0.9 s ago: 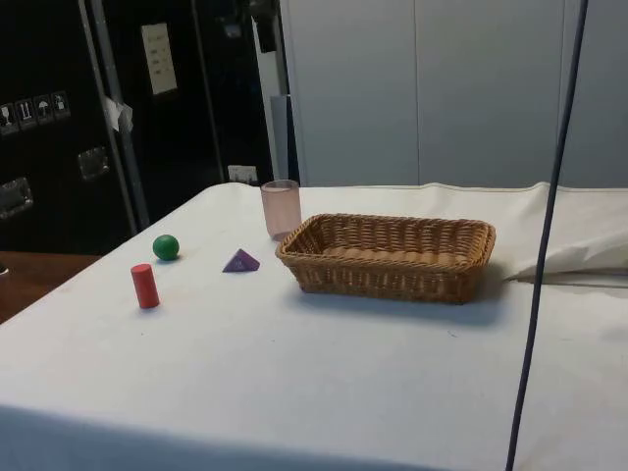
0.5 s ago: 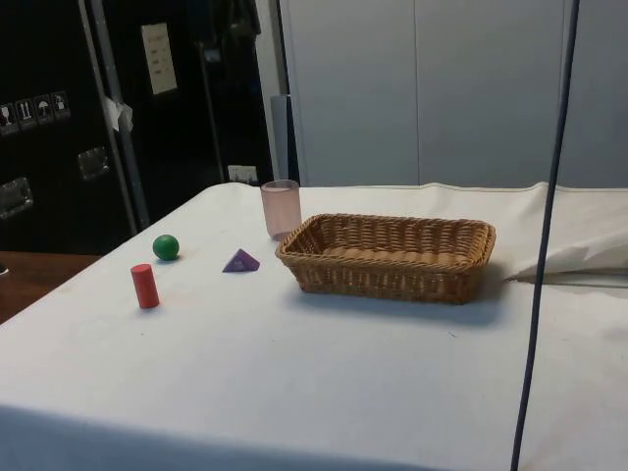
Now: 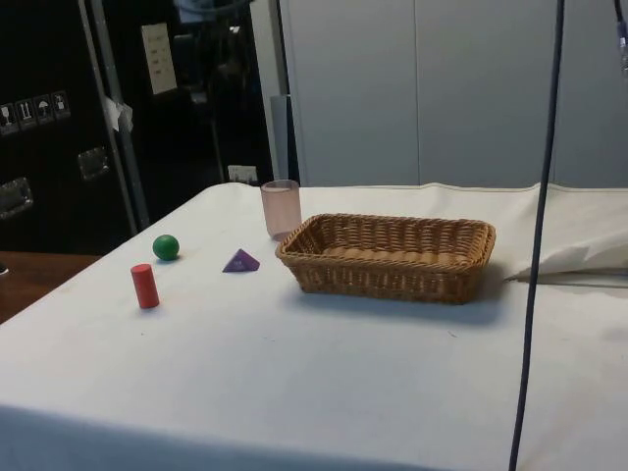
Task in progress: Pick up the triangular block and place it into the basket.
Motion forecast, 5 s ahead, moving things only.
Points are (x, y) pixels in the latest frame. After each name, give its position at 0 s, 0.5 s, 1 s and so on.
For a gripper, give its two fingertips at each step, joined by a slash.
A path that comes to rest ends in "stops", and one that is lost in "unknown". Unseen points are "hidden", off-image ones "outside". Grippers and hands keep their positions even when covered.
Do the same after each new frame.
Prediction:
black robot gripper: (204, 124)/(237, 109) (199, 163)/(232, 144) (204, 194)/(235, 173) (212, 217)/(239, 192) (217, 233)/(240, 207) (222, 245)/(241, 219) (226, 256)/(243, 230) (230, 265)/(245, 240) (234, 267)/(249, 243) (235, 267)/(249, 245) (232, 254)/(244, 238)

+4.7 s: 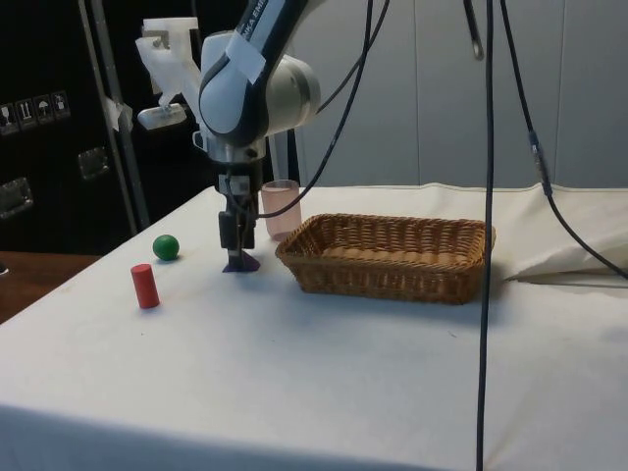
purple triangular block: (240, 262) (235, 245) (230, 228) (240, 210) (255, 191) (272, 174) (297, 163) (321, 180) (339, 203) (354, 226) (359, 245)
black robot gripper: (235, 267)/(248, 247) (230, 246)/(241, 233) (225, 224)/(233, 218) (237, 205)/(243, 201) (253, 187)/(258, 183) (271, 171)/(275, 167) (296, 160)/(298, 156) (321, 177)/(322, 172) (339, 201)/(340, 194) (354, 224)/(355, 217) (358, 245)/(360, 232)

